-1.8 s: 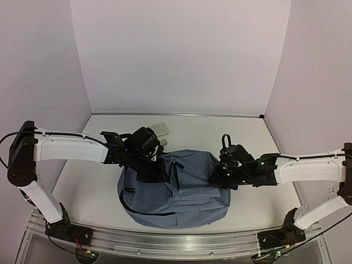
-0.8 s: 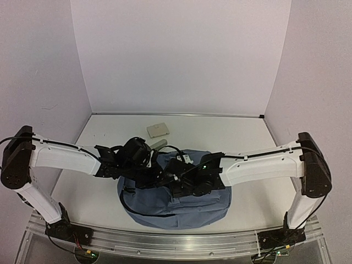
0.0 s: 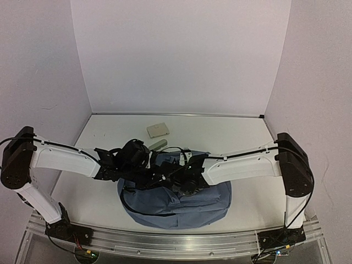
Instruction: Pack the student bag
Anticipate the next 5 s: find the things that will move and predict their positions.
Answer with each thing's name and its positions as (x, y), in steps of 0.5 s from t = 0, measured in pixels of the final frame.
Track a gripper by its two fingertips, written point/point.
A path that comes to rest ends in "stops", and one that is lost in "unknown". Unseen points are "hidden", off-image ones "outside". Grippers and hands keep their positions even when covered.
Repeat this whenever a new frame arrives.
blue backpack: (174, 190) (175, 187) (175, 185) (176, 184) (177, 185) (178, 186) (180, 188) (181, 190) stops
robot's left gripper: (166, 184)/(166, 184) (164, 180)/(164, 180) (159, 176)/(159, 176) (162, 166)/(166, 165) (165, 168)/(178, 166) (170, 175)/(170, 175) (154, 156)/(169, 152) (135, 131)/(147, 122) (147, 125)/(158, 122) (150, 124)/(162, 125) (149, 132)/(157, 133)
robot's right gripper: (188, 177)/(188, 177) (200, 159)/(200, 159) (208, 163)/(208, 163) (201, 161)/(201, 161) (199, 162)/(199, 162) (207, 164)/(207, 164) (210, 167)/(210, 167) (207, 168)/(207, 168) (205, 169)/(205, 169) (202, 171)/(202, 171) (201, 172)/(201, 172)

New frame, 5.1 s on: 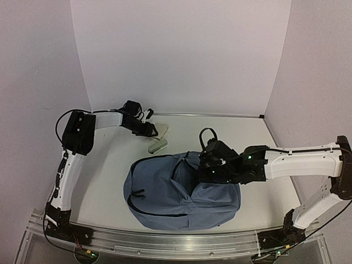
beige wallet: (159, 131) (158, 131) (159, 131) (159, 131) (159, 131) (162, 129) (167, 137) (178, 155) (180, 167) (185, 169) (190, 170)
robot's left gripper: (149, 134)/(157, 135) (146, 132)/(156, 131) (148, 132)/(155, 128) (152, 132)/(157, 129) (154, 130)/(155, 129) (149, 113)/(150, 112) (159, 132)/(159, 132) (172, 149)/(172, 148) (171, 163)/(171, 163) (174, 167)/(174, 166) (182, 167)/(183, 166)
robot's right gripper: (201, 172)/(201, 172) (201, 173)/(201, 173) (201, 173)/(201, 173) (201, 173)/(201, 173) (201, 172)/(201, 172) (205, 168)/(205, 168) (206, 165)/(206, 165) (206, 163)/(206, 163) stops

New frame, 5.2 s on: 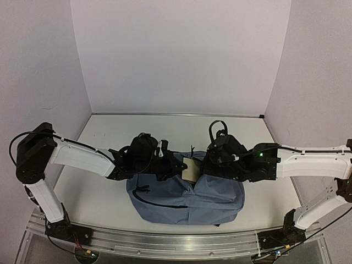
blue backpack: (185, 189) (185, 189) (185, 189) (185, 189) (185, 189) (185, 189) (187, 190) (195, 192) (205, 196) (210, 197) (211, 197)
beige wallet: (192, 170) (199, 173) hidden hidden hidden hidden hidden hidden (234, 180) stops
robot's left gripper: (186, 168)/(186, 167) (193, 173)/(198, 169) (189, 175)/(197, 171) (194, 178)/(199, 176) (187, 178)/(197, 175) (193, 182)/(199, 181) (203, 181)/(208, 180) (184, 167)/(196, 166) (153, 145)/(165, 141) (151, 148)/(164, 145) (153, 144)/(166, 147)
robot's right gripper: (205, 163)/(205, 163) (204, 162)/(204, 162) (204, 162)/(204, 162) (204, 162)/(204, 162) (204, 162)/(204, 162) (204, 162)/(204, 162) (207, 163)/(207, 163) (215, 174)/(215, 174) (232, 175)/(232, 175) (243, 171)/(243, 171) (239, 170)/(239, 170)

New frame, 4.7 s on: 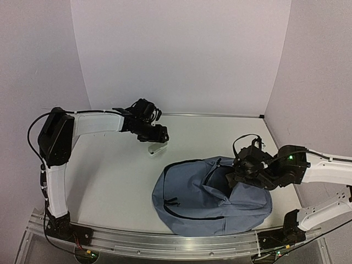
blue backpack: (211, 197) (211, 197) (211, 197) (204, 196) (198, 196) (194, 195) stops
pale green stapler: (158, 146) (158, 146) (158, 147) (164, 151) (170, 155) (178, 162) (188, 177) (199, 172) (202, 174) stops
robot's left gripper: (154, 139)/(168, 140) (151, 146)/(163, 150) (152, 150)/(158, 153) (152, 153)/(157, 155) (154, 136)/(158, 135) (171, 169)/(175, 167) (182, 182)/(186, 180) (195, 179)/(199, 177) (199, 172)/(207, 169) (191, 175)/(202, 172) (194, 182)/(205, 181)
robot's right gripper: (241, 171)/(241, 171) (238, 169)/(238, 169) (237, 169)/(237, 169) (235, 169)/(235, 169) (214, 163)/(214, 163) (207, 160)/(207, 160) (209, 160)/(209, 160) stops

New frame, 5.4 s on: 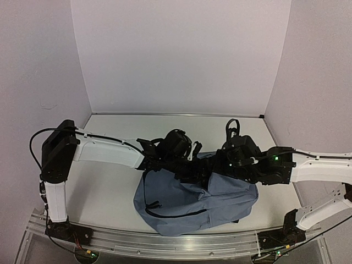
robot's left gripper: (201, 178)/(210, 177) (187, 174)/(197, 173) (171, 160)/(183, 156) (174, 159)/(185, 155) (172, 161)/(183, 156) (170, 166)/(181, 161) (169, 166)/(181, 161) (171, 166)/(182, 160) (182, 169)/(189, 164) (189, 166)/(193, 163) (192, 165)/(194, 163)
robot's right gripper: (211, 160)/(211, 160) (213, 161)/(213, 161) (207, 177)/(207, 177) (195, 183)/(204, 184) (202, 149)/(214, 153) (195, 152)/(206, 155) (192, 156)/(200, 158) (194, 158)/(194, 158) (196, 159)/(196, 159) (200, 163)/(200, 163) (201, 166)/(201, 166)

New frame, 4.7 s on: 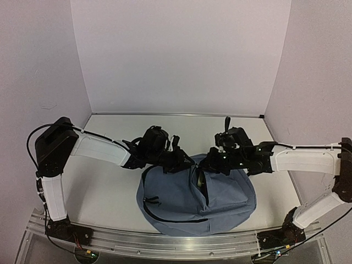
blue backpack: (196, 195) (195, 194) (195, 192) (193, 187) (191, 183) (190, 183) (190, 183) (191, 184) (191, 186) stops
robot's left gripper: (190, 165)/(193, 163) (193, 164)/(195, 162) (192, 160)/(192, 160) (188, 154)/(188, 154) (185, 148)/(189, 146) (185, 163)/(197, 160) (179, 179)/(191, 177) (183, 183)/(192, 182) (192, 184)/(192, 184) (191, 185)/(191, 185) (187, 180)/(187, 180)
robot's right gripper: (201, 164)/(201, 164) (199, 170)/(199, 170) (202, 176)/(202, 176) (202, 181)/(202, 181) (202, 184)/(202, 184) (202, 184)/(202, 184) (202, 184)/(202, 184) (203, 183)/(203, 183) (204, 182)/(204, 182) (207, 186)/(207, 186) (200, 189)/(200, 189)

